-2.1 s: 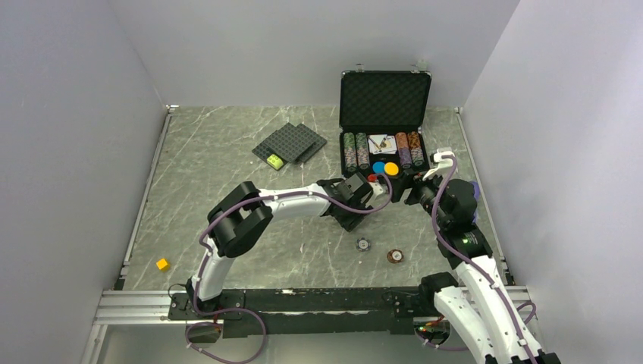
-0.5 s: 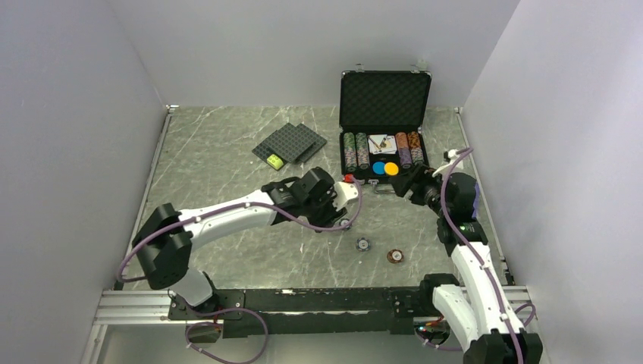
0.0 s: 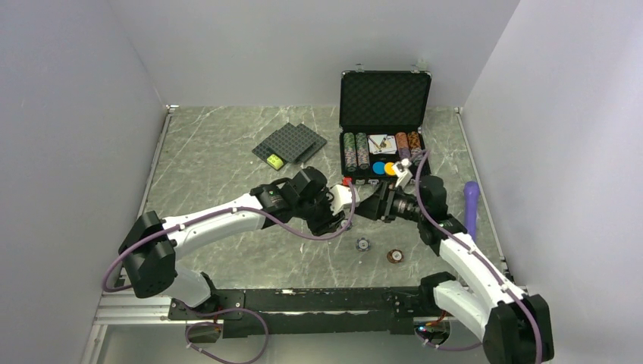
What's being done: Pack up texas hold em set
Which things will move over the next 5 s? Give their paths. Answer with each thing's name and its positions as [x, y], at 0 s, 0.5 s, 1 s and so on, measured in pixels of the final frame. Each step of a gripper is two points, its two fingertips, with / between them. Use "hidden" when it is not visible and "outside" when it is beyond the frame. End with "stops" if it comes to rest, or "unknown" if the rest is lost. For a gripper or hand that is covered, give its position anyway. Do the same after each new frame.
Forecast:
robot's left gripper: [332, 218]/[336, 230] [334, 220]/[337, 232] [334, 222]/[337, 234] [330, 209]/[338, 238] [298, 170]/[316, 192] [294, 167]/[313, 187] stops
robot's right gripper: [351, 208]/[360, 210] [338, 219]/[345, 220] [333, 223]/[334, 223] [337, 210]/[337, 210] [355, 162]/[355, 162] [350, 170]/[350, 170] [348, 172]/[348, 172] [349, 173]/[350, 169] [351, 174]/[353, 167] [353, 170]/[356, 162] [352, 169]/[355, 160]

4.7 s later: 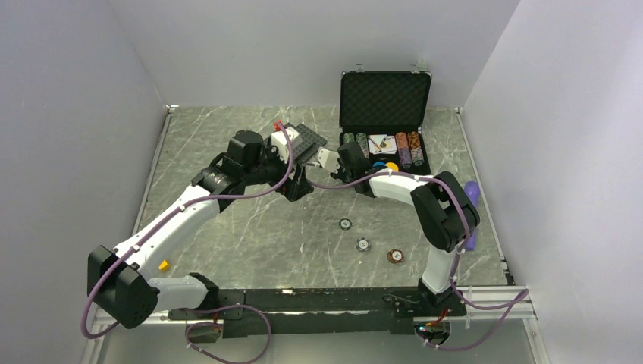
robot's left gripper: [294, 171]/[313, 188] [293, 170]/[312, 187] [289, 167]/[309, 184] [312, 186]/[332, 205] [341, 206]/[356, 220] [339, 216]/[352, 229] [341, 219]/[352, 230] [343, 221]/[350, 228] [343, 220]/[350, 228] [341, 222]/[348, 229] [336, 224]/[343, 232]
robot's right gripper: [353, 171]/[356, 162] [350, 170]/[354, 160] [345, 168]/[353, 155] [379, 148]/[400, 141] [385, 162]/[407, 156] [381, 166]/[403, 161] [382, 166]/[404, 161] [381, 168]/[403, 163] [384, 179]/[405, 178] [378, 194]/[396, 198] [360, 205]/[369, 210]

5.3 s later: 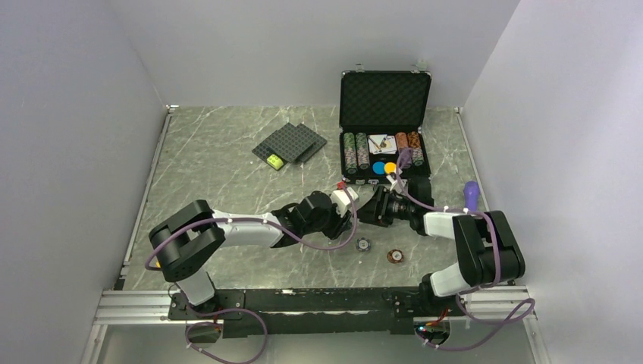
robot's left gripper: [342, 219]/[349, 227] [344, 218]/[351, 226] [344, 217]/[350, 225] [330, 196]/[348, 218] [288, 178]/[308, 193] [286, 180]/[307, 194] [286, 180]/[307, 194] [287, 180]/[307, 195] [286, 179]/[306, 194] [280, 178]/[302, 194] [306, 197]/[324, 212]
robot's right gripper: [353, 214]/[359, 218] [349, 216]/[353, 218] [346, 219]/[346, 219] [358, 185]/[358, 185] [362, 169]/[362, 169] [351, 169]/[351, 169] [352, 171]/[352, 171] [350, 175]/[352, 170] [350, 169]/[353, 160] [363, 158]/[373, 149] [362, 185]/[373, 181]

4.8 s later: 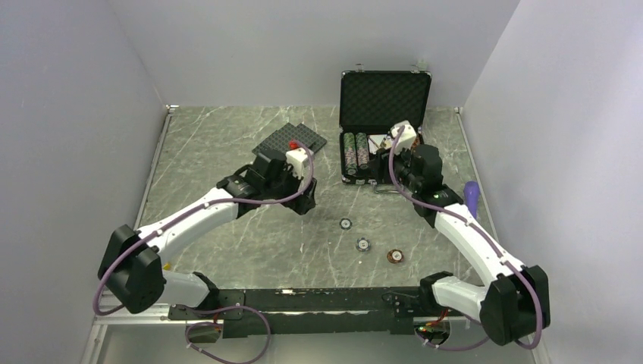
dark green and white poker chip: [345, 223] [345, 223] [345, 223] [338, 223] [324, 223] [321, 223] hidden hidden hidden hidden hidden
robot's left gripper: [295, 190]/[315, 205] [317, 203]/[333, 218] [309, 187]/[329, 206] [307, 184]/[328, 203] [308, 190]/[327, 208] [311, 206]/[325, 221] [314, 216]/[326, 229] [317, 220]/[325, 228] [318, 221]/[325, 228] [324, 223]/[328, 227] [319, 226]/[329, 239]
robot's right gripper: [368, 163]/[379, 158] [354, 215]/[363, 216] [348, 220]/[357, 223] [333, 221]/[341, 222] [320, 224]/[329, 224] [348, 211]/[359, 213] [352, 209]/[363, 211] [352, 210]/[363, 212] [346, 218]/[355, 221] [329, 216]/[337, 218] [341, 210]/[351, 213]

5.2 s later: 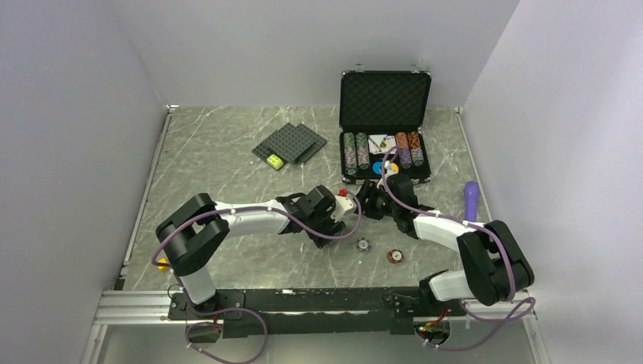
robot's left gripper: [319, 226]/[329, 241] [321, 221]/[331, 237] [324, 223]/[330, 233] [325, 224]/[329, 231] [321, 217]/[331, 231] [323, 217]/[333, 231] [326, 218]/[335, 230] [330, 221]/[335, 230] [329, 222]/[335, 229] [326, 224]/[331, 232] [324, 225]/[330, 232]
robot's right gripper: [345, 206]/[355, 210] [346, 209]/[357, 212] [347, 210]/[357, 213] [343, 218]/[353, 221] [346, 211]/[357, 214] [347, 213]/[357, 215] [347, 213]/[357, 215] [346, 214]/[356, 217] [344, 216]/[353, 219] [335, 217]/[344, 220] [329, 222]/[336, 224]

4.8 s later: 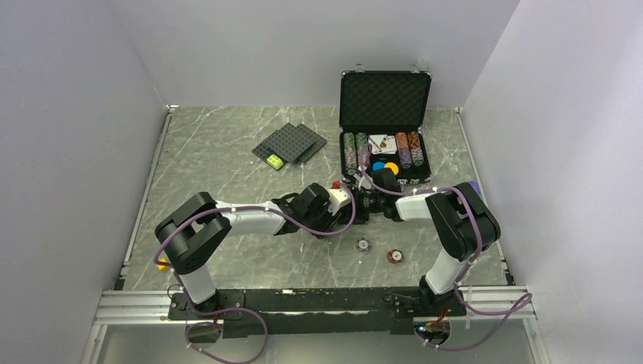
robot's left gripper: [325, 225]/[331, 232] [322, 226]/[328, 232] [319, 226]/[326, 233] [319, 227]/[325, 233] [314, 220]/[328, 237] [320, 248]/[332, 270] [328, 261]/[339, 282] [327, 264]/[338, 282] [329, 264]/[336, 275] [328, 265]/[334, 272] [323, 264]/[332, 275]
robot's right gripper: [330, 219]/[337, 222] [326, 225]/[333, 228] [320, 226]/[326, 229] [318, 225]/[324, 228] [334, 203]/[344, 205] [354, 192]/[367, 191] [365, 216]/[377, 215] [363, 236]/[373, 236] [356, 255]/[365, 254] [345, 261]/[355, 262] [339, 262]/[349, 264]

